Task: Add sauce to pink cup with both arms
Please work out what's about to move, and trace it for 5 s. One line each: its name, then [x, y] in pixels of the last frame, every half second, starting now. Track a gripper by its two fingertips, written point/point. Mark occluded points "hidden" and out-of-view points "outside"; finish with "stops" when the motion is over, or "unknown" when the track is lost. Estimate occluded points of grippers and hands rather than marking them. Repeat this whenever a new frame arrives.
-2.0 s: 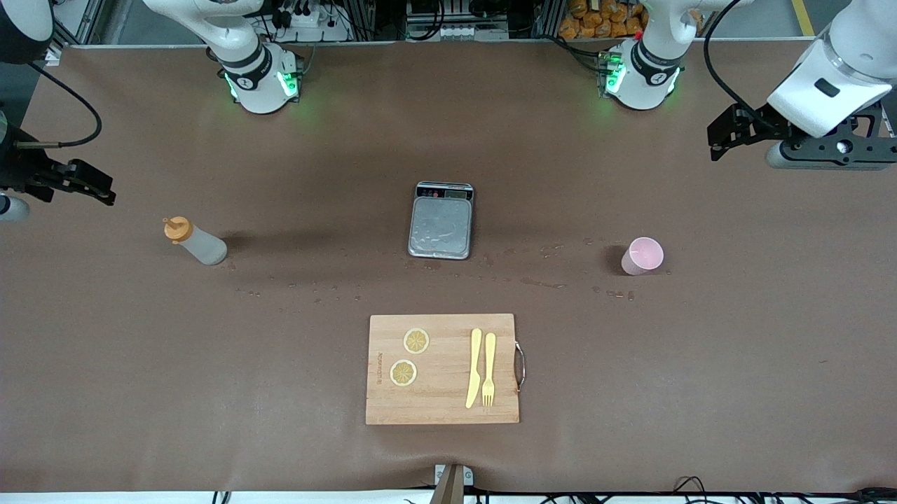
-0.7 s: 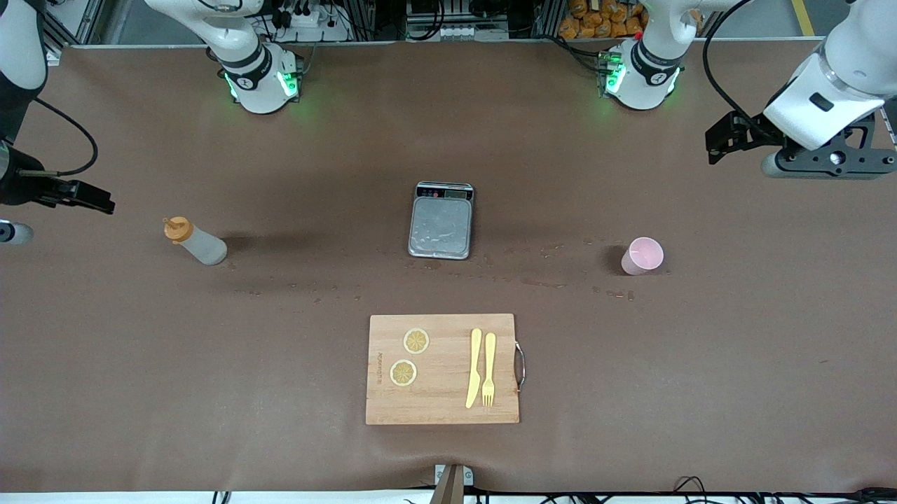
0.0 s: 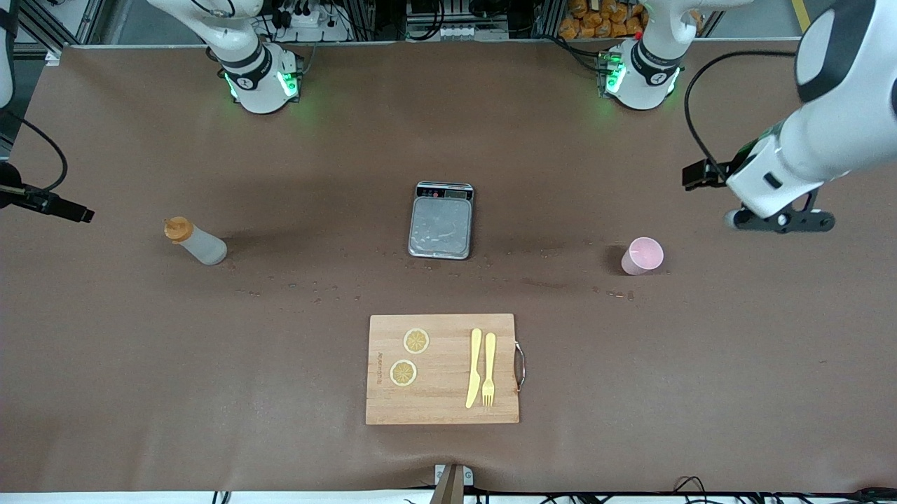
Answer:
pink cup: [642, 256] [642, 256] [642, 256] [642, 256] [642, 256] [642, 256] [643, 254] [647, 259] [594, 237] [494, 204] [432, 199]
robot's left gripper: [689, 186]/[742, 187] [656, 211]/[702, 212] [652, 236]/[693, 235] [642, 246]/[679, 244] [640, 248]/[677, 246] [644, 248]/[673, 248] [654, 252]/[656, 252] [663, 264]/[665, 264] [611, 239]/[612, 239] [502, 196]/[504, 196] [445, 199]/[447, 199]
robot's right gripper: [42, 199]/[88, 216] [65, 185]/[94, 215] [77, 191]/[92, 225] [96, 202]/[101, 237] [122, 217]/[119, 252] [147, 227]/[139, 262] [173, 229]/[168, 262] [188, 227]/[186, 261] [198, 227]/[198, 260] [205, 230]/[205, 256] [206, 234]/[206, 253]

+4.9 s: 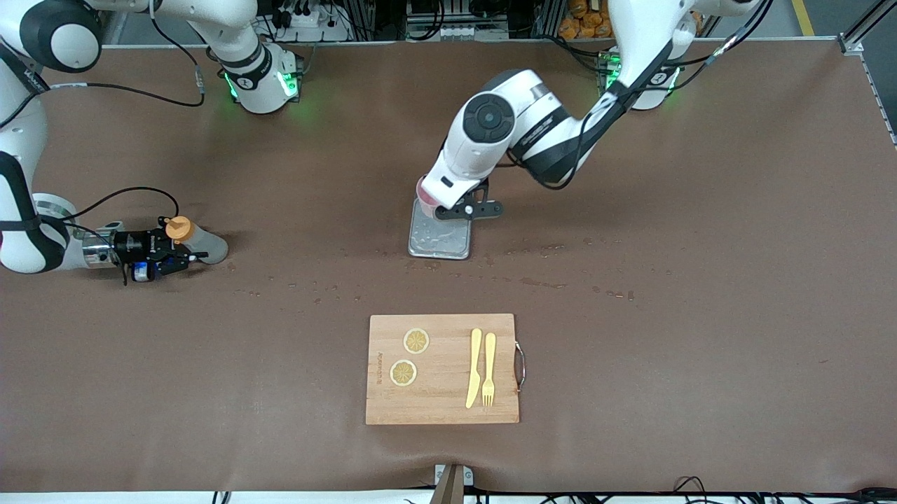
pink cup: [433, 196] [429, 212] [431, 216] stops
sauce bottle with orange cap: [199, 241] [190, 247] [188, 249] [186, 251] [196, 256] [207, 258] [226, 254] [266, 242] [308, 229] [347, 217] [363, 210]
robot's left gripper: [449, 193]/[450, 193] [438, 207]/[440, 207] [445, 215]/[446, 214] [433, 219]/[456, 215] [453, 222]/[497, 213] [531, 217]/[580, 208] [629, 197]/[683, 196] [692, 182]/[749, 187] [725, 175]/[784, 180] [723, 172]/[782, 171] [716, 170]/[776, 171]
robot's right gripper: [206, 233]/[206, 253] [198, 239]/[199, 259] [191, 241]/[192, 262] [193, 242]/[195, 263] [201, 247]/[203, 268] [210, 247]/[214, 269] [229, 243]/[233, 266] [262, 234]/[264, 256] [303, 219]/[304, 239] [336, 205]/[335, 225] [350, 195]/[347, 215]

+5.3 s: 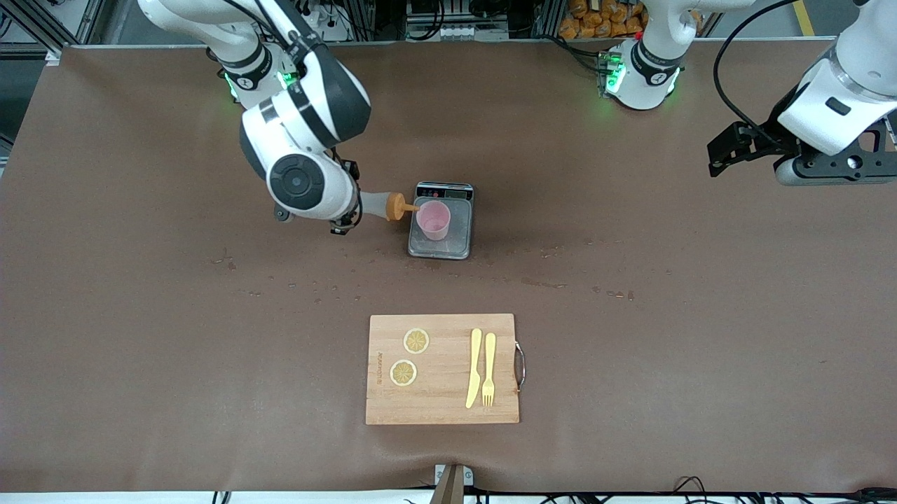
sauce bottle with orange cap: [374, 204] [377, 201] [380, 199] [389, 203] [394, 206] [391, 210] [383, 217] [362, 227] [307, 234] [236, 235] [200, 234]
robot's right gripper: [355, 190]/[351, 211] [358, 181]/[354, 200] [352, 181]/[348, 201] [350, 182]/[346, 204] [354, 188]/[350, 207] [353, 191]/[349, 209] [352, 202]/[348, 220] [341, 213]/[339, 232] [300, 227]/[302, 247] [228, 226]/[233, 245] [199, 227]/[205, 244]

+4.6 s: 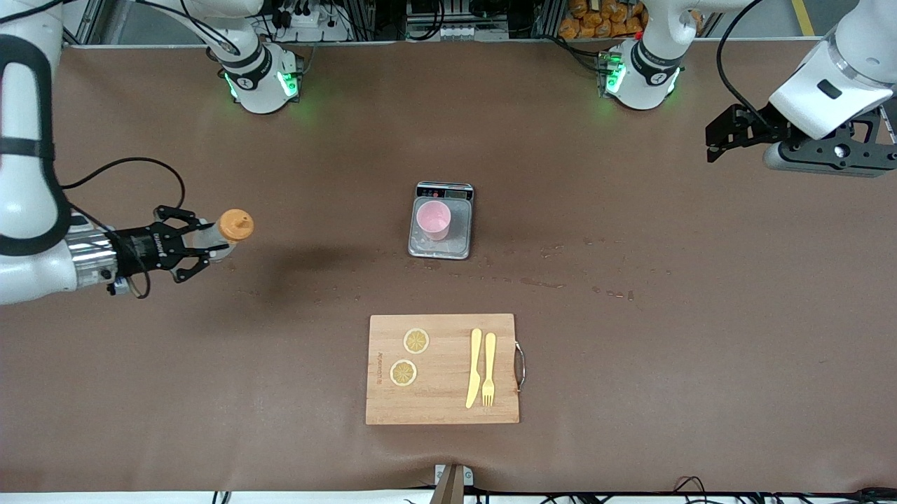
sauce bottle with orange cap: [224, 234] [198, 234] [198, 238] stops
robot's left gripper: [711, 158]/[772, 163] [713, 158]/[774, 163] [715, 157]/[776, 162] [721, 157]/[783, 161] [722, 160]/[783, 163] [723, 160]/[784, 163] [721, 163]/[783, 166] [722, 163]/[783, 166] [723, 163]/[784, 166] [730, 163]/[791, 166] [736, 164]/[797, 166]
robot's right gripper: [221, 225]/[226, 244] [197, 228]/[203, 245] [201, 232]/[204, 247] [208, 233]/[210, 248] [200, 228]/[204, 260] [163, 228]/[171, 260] [125, 229]/[142, 261] [130, 226]/[157, 254] [141, 225]/[175, 245] [116, 207]/[159, 222] [95, 198]/[141, 204]

